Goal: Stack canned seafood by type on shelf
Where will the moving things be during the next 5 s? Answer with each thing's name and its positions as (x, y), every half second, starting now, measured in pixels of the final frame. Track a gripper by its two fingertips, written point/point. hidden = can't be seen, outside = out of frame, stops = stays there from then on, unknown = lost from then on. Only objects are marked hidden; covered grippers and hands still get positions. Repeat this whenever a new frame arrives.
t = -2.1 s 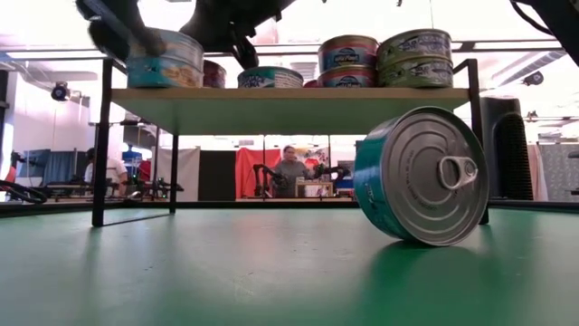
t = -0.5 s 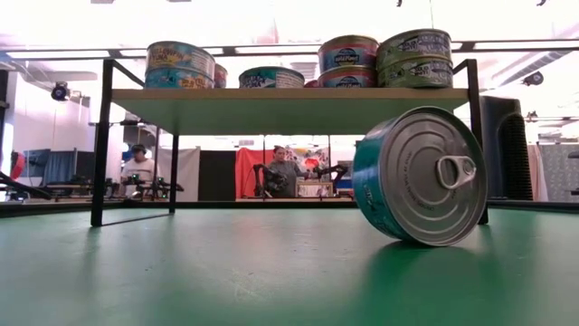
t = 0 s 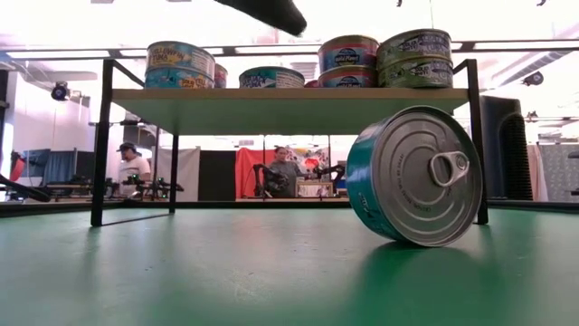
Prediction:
teal pull-tab tuna can: (414, 177) (415, 177) (432, 168) (442, 163) hidden hidden hidden hidden hidden (268, 18) (266, 32)
left gripper: (299, 34)/(305, 26) (345, 130)/(425, 121) (376, 147)/(451, 148) (394, 158)/(467, 164) outside outside outside outside outside (272, 23)/(269, 4) (269, 41)/(262, 14)

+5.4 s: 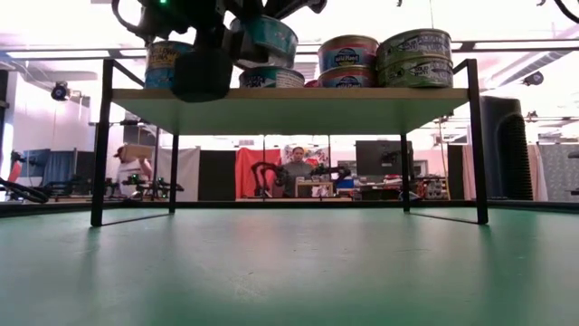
teal pull-tab tuna can: (263, 43) (266, 37) (270, 31) (273, 21) (277, 10) (275, 27) (273, 41) (267, 42) (262, 43) (262, 48) (261, 52)
left gripper: (267, 55)/(257, 22) (269, 47)/(264, 16) (270, 38)/(271, 11) (274, 27)/(277, 5) (276, 19)/(280, 2) (269, 35)/(276, 9) (261, 48)/(273, 16) (252, 53)/(280, 23) (245, 58)/(285, 29) outside outside

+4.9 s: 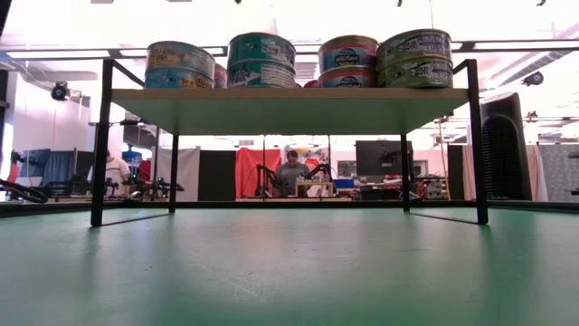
left gripper: outside outside (147, 26)/(149, 24) (126, 20)/(126, 12) (125, 24)/(121, 13) (131, 46)/(126, 35) (134, 68)/(129, 59) (122, 80)/(121, 76) (125, 85)/(124, 82) stops
right gripper: outside outside outside (419, 11)/(421, 5) (470, 2)/(471, 1) (476, 19)/(479, 16) (469, 39)/(472, 33) (462, 42)/(465, 36) (455, 49)/(458, 43) stops

